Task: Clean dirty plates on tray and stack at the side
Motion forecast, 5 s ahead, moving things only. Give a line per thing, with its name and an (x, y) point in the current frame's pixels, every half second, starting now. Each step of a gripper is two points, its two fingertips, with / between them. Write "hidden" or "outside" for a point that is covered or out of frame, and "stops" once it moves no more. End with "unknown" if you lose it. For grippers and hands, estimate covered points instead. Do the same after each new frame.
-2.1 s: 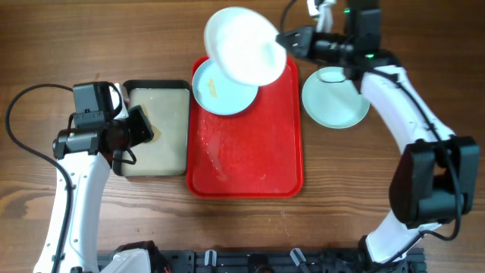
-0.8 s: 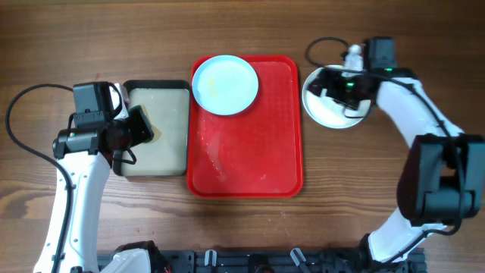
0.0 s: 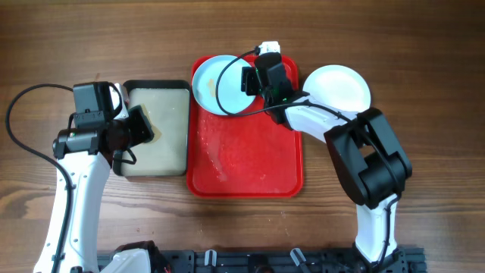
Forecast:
light blue plate: (225, 85) (225, 85) (224, 92) (225, 94) (226, 95) (232, 112) (239, 135) (239, 135) (240, 135) stops
green and yellow sponge: (147, 127) (154, 149) (156, 154) (156, 155) (157, 155) (159, 153) (162, 150) (163, 150) (165, 150) (169, 151) (169, 151)
robot's left gripper: (144, 127)/(146, 126) (145, 126)/(145, 126) (146, 140)/(152, 137) (149, 164)/(158, 158) (156, 159)/(156, 159) (165, 134)/(165, 134) (170, 103)/(170, 103) (173, 106)/(173, 106) (182, 109)/(182, 109) (193, 106)/(193, 106) (193, 108)/(193, 108)
robot's right gripper: (244, 69)/(267, 67) (247, 78)/(257, 77) (256, 84)/(256, 84) (256, 84)/(256, 84) (256, 84)/(256, 84) (272, 122)/(273, 122) (264, 128)/(278, 127) (254, 128)/(287, 126) stops

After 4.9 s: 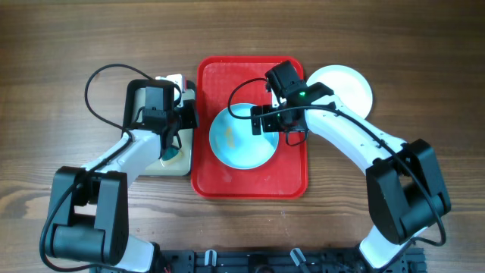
robot's left gripper: (193, 108)/(193, 108) (161, 131)/(171, 127) (160, 148)/(168, 145) (164, 148)/(171, 145) (167, 147)/(171, 145) (158, 130)/(158, 130) stops
robot's right gripper: (253, 126)/(286, 124) (253, 126)/(286, 124) (253, 126)/(286, 124) (253, 126)/(286, 124) (253, 126)/(286, 124) (253, 126)/(286, 124) (253, 126)/(286, 124) (253, 126)/(286, 124) (251, 122)/(284, 120) (263, 116)/(284, 115) (269, 123)/(281, 123)

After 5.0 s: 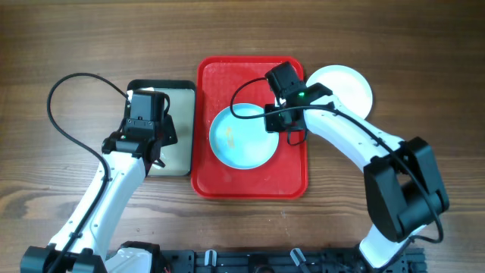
light blue plate: (243, 136) (244, 134) (247, 124) (244, 125) (241, 127) (241, 127) (241, 127) (241, 127) (240, 128) (237, 130) (232, 135)
green and yellow sponge: hidden hidden (170, 124) (171, 125) (172, 126) (172, 126) (173, 125) (173, 125) (176, 119) (191, 110) (207, 111)
robot's left gripper: (156, 127)/(156, 127) (159, 127)/(159, 127) (170, 125)/(170, 125) (170, 127)/(170, 127) (171, 129)/(171, 129) (171, 128)/(171, 128) (173, 127)/(173, 127) (173, 129)/(173, 129) (172, 113)/(172, 113) (190, 109)/(190, 109) (210, 113)/(210, 113)
robot's right gripper: (269, 123)/(281, 123) (273, 133)/(276, 133) (279, 125)/(279, 125) (275, 127)/(276, 127) (273, 128)/(274, 128) (273, 128)/(274, 128) (273, 128)/(274, 128) (273, 128)/(274, 128) (272, 128)/(272, 128) (270, 129)/(270, 129) (264, 132)/(264, 132)

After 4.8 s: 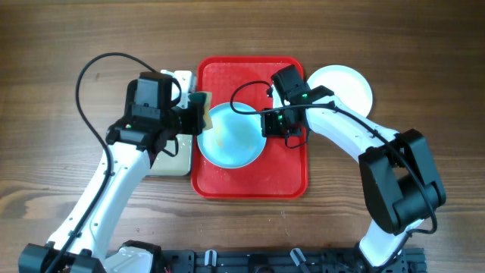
green and yellow sponge: (202, 111) (216, 112) (210, 129) (215, 137) (226, 138) (234, 132) (225, 134) (223, 138) hidden hidden hidden
robot's left gripper: (202, 111)/(203, 111) (215, 111)/(215, 111) (209, 126)/(209, 126) (217, 139)/(217, 139) (219, 140)/(219, 140) (249, 134)/(249, 134) (219, 138)/(219, 138) (221, 138)/(221, 138) (240, 117)/(240, 117) (128, 132)/(129, 132) (127, 136)/(127, 136)

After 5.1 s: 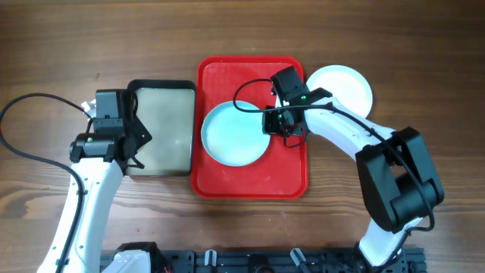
light blue plate: (236, 133) (235, 129) (234, 120) (227, 98) (189, 87) (167, 76) (169, 63) (170, 49) (178, 59) (194, 94) (268, 94)
green and yellow sponge: hidden (142, 136) (144, 134) (145, 133) (146, 133) (147, 133) (147, 133) (147, 133) (148, 133) (149, 131) (157, 128)
robot's left gripper: (127, 136)/(127, 136) (133, 133)/(133, 133) (138, 128)/(138, 128) (139, 128)/(139, 128) (140, 129)/(140, 129) (141, 129)/(141, 129) (141, 129)/(141, 129) (141, 129)/(141, 129) (141, 128)/(141, 128) (141, 128)/(141, 128) (158, 130)/(158, 130)
robot's right gripper: (268, 129)/(268, 129) (267, 129)/(268, 129) (267, 128)/(267, 128) (262, 94)/(262, 94) (212, 85)/(212, 85) (196, 63)/(196, 63) (179, 35)/(180, 35) (182, 32)/(182, 32) (183, 36)/(183, 36) (204, 74)/(204, 73) (314, 66)/(314, 66)

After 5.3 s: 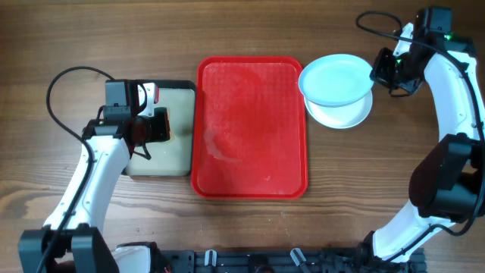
light blue plate: (336, 80) (339, 95) stops
green and yellow sponge: (164, 126) (165, 125) (167, 131) (168, 137) stops
robot's left gripper: (163, 125)/(163, 125) (164, 125)/(164, 125) (164, 130)/(170, 129) (149, 118)/(183, 116) stops
robot's right gripper: (374, 77)/(374, 78) (372, 105)/(372, 105) (363, 100)/(382, 109) (357, 87)/(388, 101) (357, 86)/(388, 101) (360, 63)/(393, 77) (384, 44)/(431, 52) (377, 130)/(416, 141) (359, 133)/(397, 130) (341, 143)/(385, 135) (341, 143)/(385, 135)

